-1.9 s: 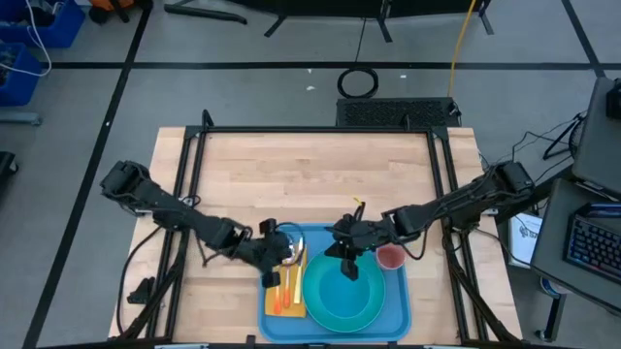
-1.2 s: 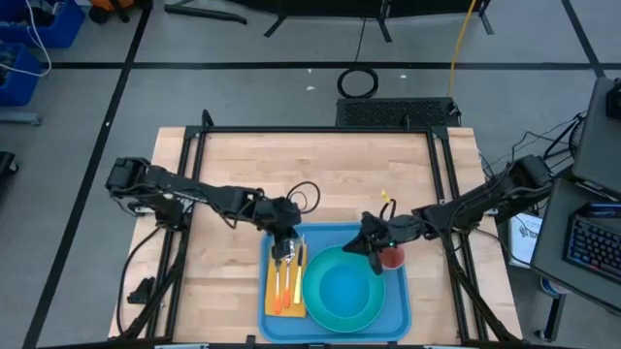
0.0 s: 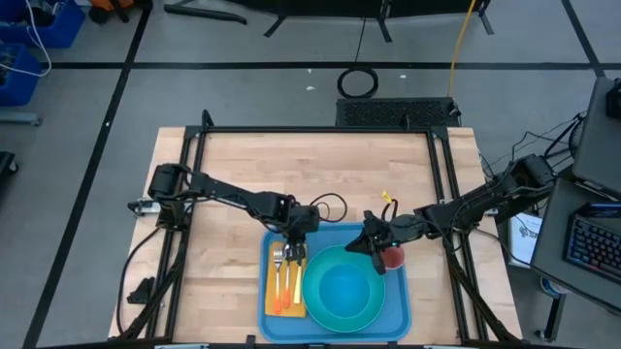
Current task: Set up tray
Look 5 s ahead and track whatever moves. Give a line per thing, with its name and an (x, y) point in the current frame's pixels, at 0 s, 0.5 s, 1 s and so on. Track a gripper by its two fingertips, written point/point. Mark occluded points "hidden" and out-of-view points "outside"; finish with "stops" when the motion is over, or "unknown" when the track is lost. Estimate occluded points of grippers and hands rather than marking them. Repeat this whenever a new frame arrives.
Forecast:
robot's left gripper: (303, 238)/(303, 238) (302, 238)/(302, 238) (301, 241)/(301, 241) (301, 247)/(301, 247) (299, 251)/(299, 251) (298, 256)/(298, 256) (298, 256)/(298, 257) (302, 245)/(303, 247) (311, 228)/(312, 232) (308, 236)/(308, 236) (282, 232)/(282, 232)
robot's right gripper: (345, 249)/(345, 249) (345, 249)/(345, 249) (345, 249)/(345, 249) (345, 250)/(345, 250) (345, 250)/(345, 250) (345, 250)/(345, 250) (345, 250)/(345, 250) (345, 250)/(345, 250) (345, 250)/(345, 250) (357, 236)/(357, 236) (366, 233)/(366, 233)

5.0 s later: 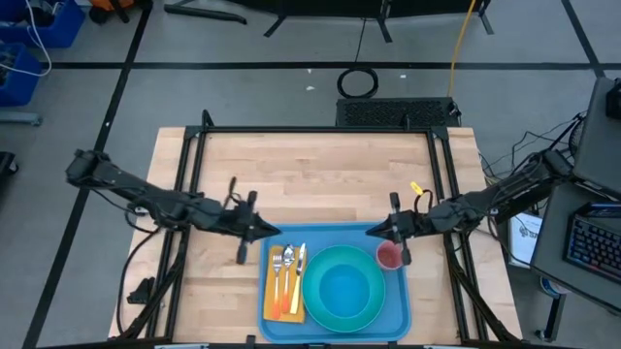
robot's left gripper: (282, 232)/(282, 232) (264, 238)/(264, 238) (255, 238)/(255, 239) (248, 236)/(248, 236) stops
robot's right gripper: (366, 233)/(366, 233) (383, 230)/(383, 230) (390, 233)/(390, 233) (391, 233)/(391, 233) (388, 236)/(388, 236) (385, 224)/(385, 224) stops

